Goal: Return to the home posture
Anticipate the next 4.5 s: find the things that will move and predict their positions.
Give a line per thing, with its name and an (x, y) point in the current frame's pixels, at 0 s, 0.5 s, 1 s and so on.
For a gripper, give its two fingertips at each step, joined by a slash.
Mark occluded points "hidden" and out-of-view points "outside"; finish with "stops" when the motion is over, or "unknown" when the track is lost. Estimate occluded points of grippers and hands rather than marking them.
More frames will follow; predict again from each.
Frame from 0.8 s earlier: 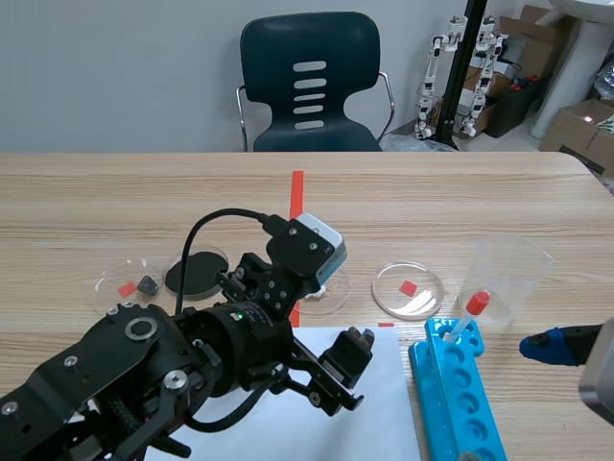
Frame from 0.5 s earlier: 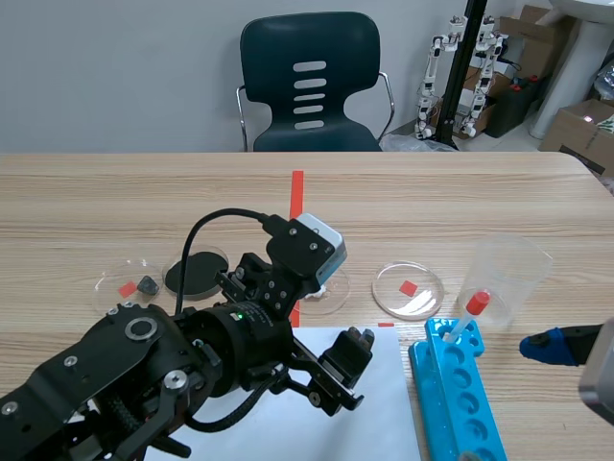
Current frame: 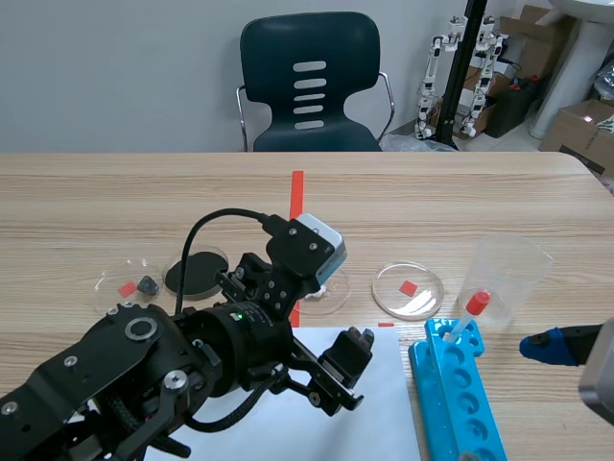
robot's left gripper: (310, 295)/(361, 333) (251, 297)/(306, 325) (119, 276)/(190, 298) (25, 343)/(111, 370) (3, 259)/(103, 290) stops

